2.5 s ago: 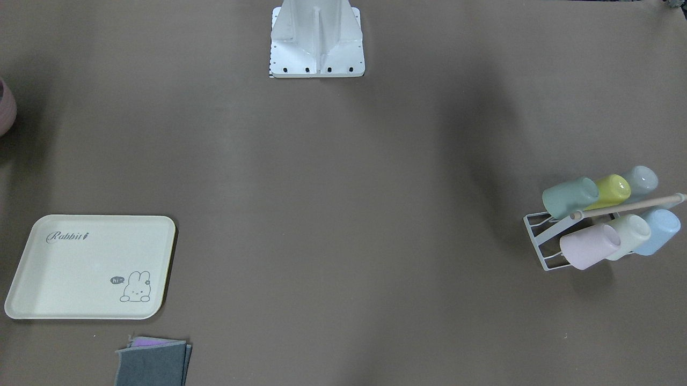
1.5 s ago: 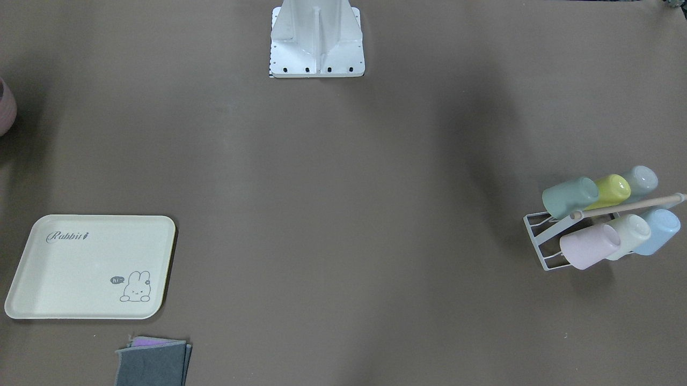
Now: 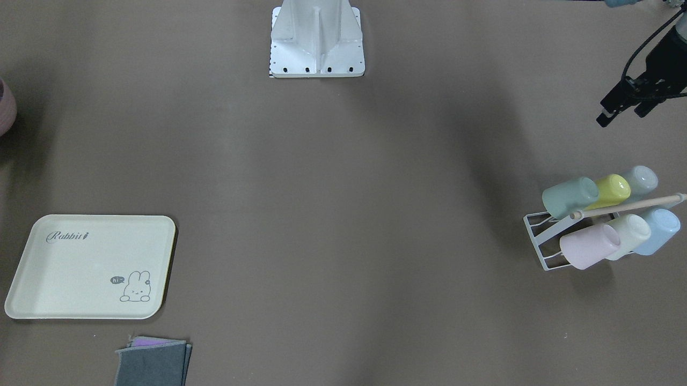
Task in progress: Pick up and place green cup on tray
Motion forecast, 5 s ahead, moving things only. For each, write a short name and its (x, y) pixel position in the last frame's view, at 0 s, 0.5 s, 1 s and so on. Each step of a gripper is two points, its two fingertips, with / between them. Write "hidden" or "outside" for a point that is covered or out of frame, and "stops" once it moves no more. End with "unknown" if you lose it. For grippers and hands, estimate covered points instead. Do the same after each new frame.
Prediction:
white rabbit tray: (91, 267) (91, 267) (91, 267) (91, 267) (91, 267) (91, 267) (91, 267) (93, 267) (104, 265) (118, 264) (146, 265)
robot's left gripper: (638, 115)/(603, 123) (582, 110)/(547, 120) (541, 111)/(507, 121) (530, 110)/(495, 120) (526, 110)/(492, 121) (512, 114)/(474, 117) (543, 120)/(502, 115) (552, 132)/(520, 123) (497, 122)/(488, 113) (480, 124)/(488, 114) (491, 138)/(504, 128)
robot's right gripper: outside outside (19, 232)/outside (41, 239)/(3, 241) (44, 239)/(13, 240) (42, 239)/(19, 240) (37, 240)/(26, 240) (35, 240)/(28, 240) (34, 240)/(32, 241) (47, 241)/(45, 241) (58, 242)/(57, 242)

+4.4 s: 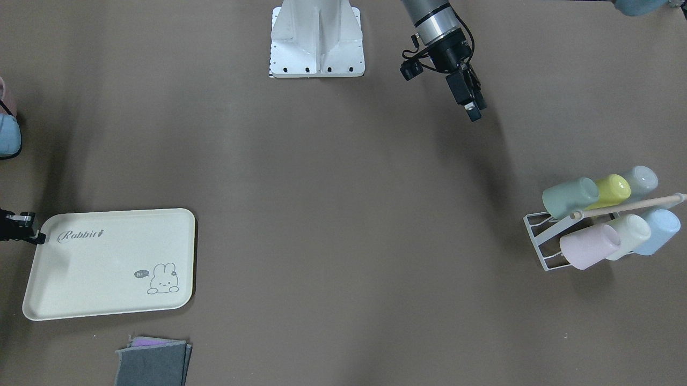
white rabbit tray: (112, 264) (140, 265) (168, 266) (211, 260) (259, 252) (303, 244) (313, 240) (320, 235) (317, 226) (315, 223) (314, 221)
robot's left gripper: (479, 120)/(484, 110) (489, 136)/(501, 125) (495, 145)/(510, 134) (508, 169)/(525, 158) (519, 175)/(538, 165) (533, 173)/(552, 163) (536, 175)/(555, 165) (542, 184)/(560, 173) (548, 192)/(567, 180) (545, 203)/(564, 190) (546, 209)/(566, 198)
robot's right gripper: (43, 241)/(41, 241) (55, 241)/(54, 241) (90, 244)/(89, 244) (149, 241)/(147, 242) (204, 235)/(203, 236) (234, 223)/(233, 223) (252, 215)/(251, 215) (255, 208)/(254, 209) (251, 199)/(249, 199) stops

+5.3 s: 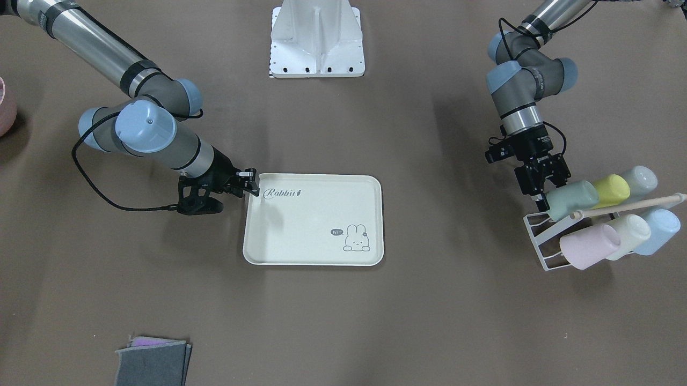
robot's left gripper: (546, 210)/(567, 201) (551, 207)/(571, 199) (555, 206)/(575, 198) (554, 208)/(574, 200) (557, 210)/(576, 202) (554, 215)/(573, 207) (555, 217)/(573, 208) (556, 217)/(574, 209) (557, 215)/(575, 208) (561, 211)/(580, 204) (560, 209)/(580, 202)
robot's right gripper: (254, 194)/(242, 195) (241, 202)/(208, 203) (206, 191)/(168, 192) (149, 186)/(102, 194) (112, 195)/(61, 204) (103, 201)/(50, 209) (69, 203)/(14, 213) (28, 205)/outside outside outside outside

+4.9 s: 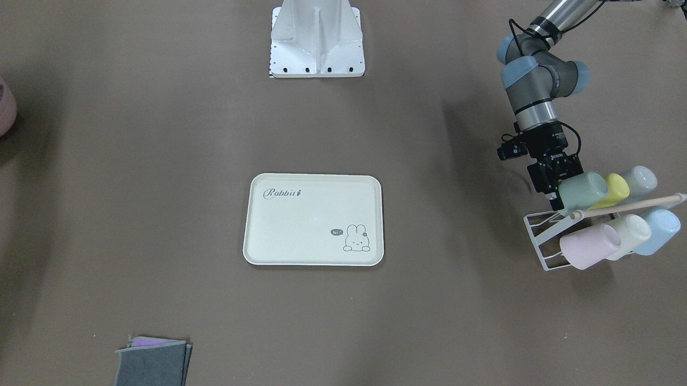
green cup: (580, 193) (585, 188) (593, 181) (601, 173) (606, 168) (607, 166) (604, 167) (587, 168) (566, 170) (545, 171) (510, 166)
robot's left gripper: (560, 210)/(580, 203) (564, 205)/(584, 198) (577, 195)/(597, 188) (580, 189)/(601, 183) (583, 185)/(605, 180) (585, 182)/(604, 179) (582, 181)/(593, 181) (578, 176)/(583, 178) (556, 178)/(556, 180) (533, 180)/(529, 182) (498, 184)/(489, 184)

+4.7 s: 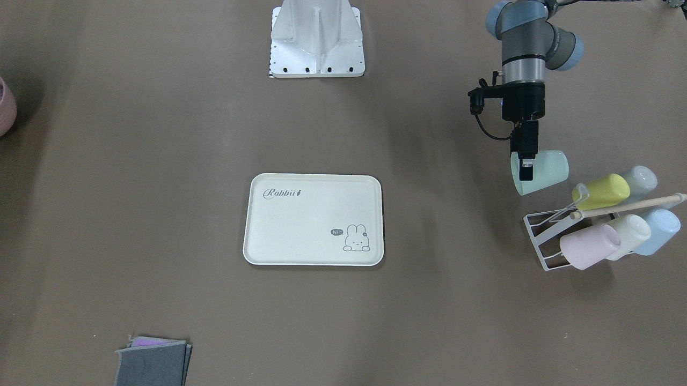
green cup: (539, 172) (497, 164) (456, 157) (410, 163) (364, 172) (346, 180) (330, 188) (320, 196) (319, 201) (317, 207) (319, 210)
robot's left gripper: (526, 181)/(521, 183) (479, 179)/(467, 178) (455, 168)/(433, 164) (425, 163)/(398, 156) (371, 186)/(346, 176) (343, 190)/(318, 178) (334, 200)/(309, 188) (329, 212)/(304, 200) (329, 221)/(305, 211) stops

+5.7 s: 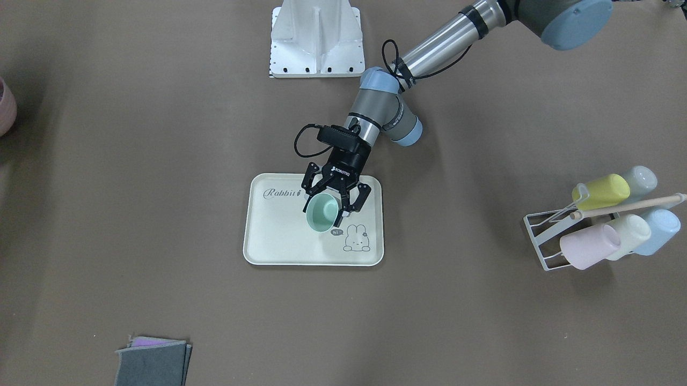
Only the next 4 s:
robot's left gripper: (334, 226)/(307, 214) (335, 227)/(307, 214) (336, 226)/(306, 213) (336, 226)/(306, 212) (337, 225)/(304, 210) (340, 228)/(304, 211) (352, 238)/(313, 220) (416, 253)/(368, 233) (574, 249)/(513, 226)

